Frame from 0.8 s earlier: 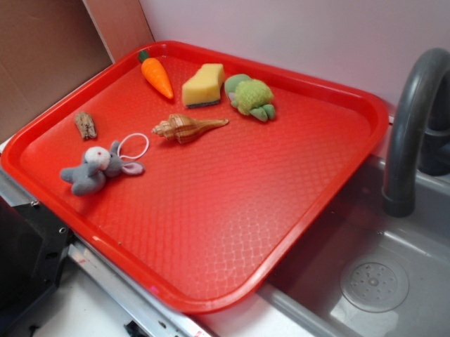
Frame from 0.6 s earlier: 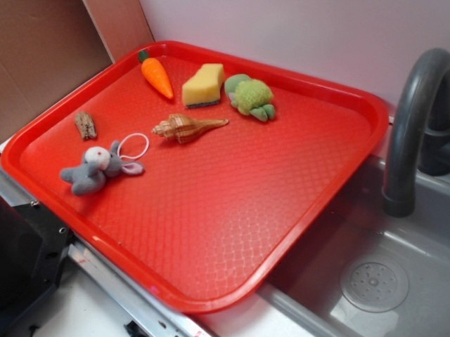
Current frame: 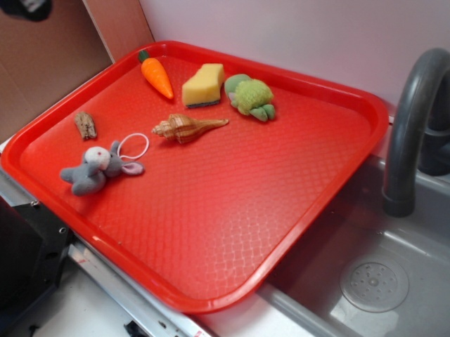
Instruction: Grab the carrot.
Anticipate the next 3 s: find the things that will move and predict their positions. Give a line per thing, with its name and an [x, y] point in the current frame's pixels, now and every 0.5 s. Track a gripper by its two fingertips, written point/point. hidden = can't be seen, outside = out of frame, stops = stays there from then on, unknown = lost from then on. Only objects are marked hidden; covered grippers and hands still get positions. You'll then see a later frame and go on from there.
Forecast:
orange toy carrot: [156, 74] [156, 74] [156, 74] [156, 74] [156, 74] [152, 80] [150, 83]
robot's right gripper: [2, 0]/[44, 8] outside [83, 14]/[135, 6] [117, 40]/[164, 34] [129, 64]/[172, 58] [150, 78]/[189, 73] [138, 62]/[167, 65]

